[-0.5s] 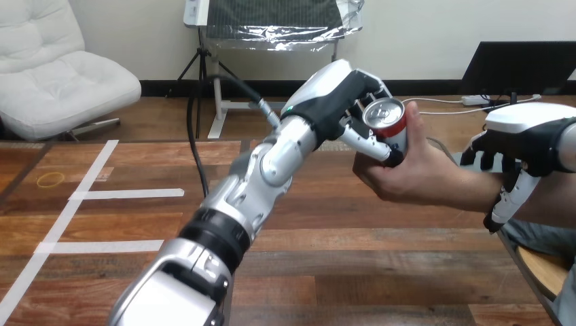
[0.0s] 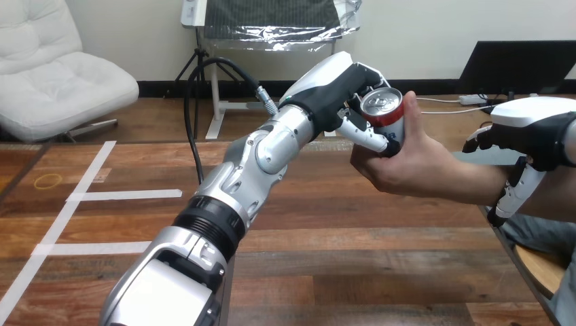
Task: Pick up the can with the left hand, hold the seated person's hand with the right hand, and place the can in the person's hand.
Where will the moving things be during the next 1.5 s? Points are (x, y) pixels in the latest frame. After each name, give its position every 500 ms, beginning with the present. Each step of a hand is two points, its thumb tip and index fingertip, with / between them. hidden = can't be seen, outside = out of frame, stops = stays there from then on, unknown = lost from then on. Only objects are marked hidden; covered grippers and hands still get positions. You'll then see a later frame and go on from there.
red and white can: (384, 119) (375, 117) (374, 114) (373, 111)
left robot hand: (393, 150)/(390, 88) (385, 147)/(383, 87) (356, 130)/(356, 85) (332, 116)/(334, 83)
right robot hand: (494, 222)/(467, 150) (498, 221)/(469, 148) (504, 211)/(474, 137) (509, 204)/(479, 128)
person's hand: (410, 94)/(358, 144) (401, 91)/(352, 142) (399, 86)/(351, 129) (397, 82)/(351, 119)

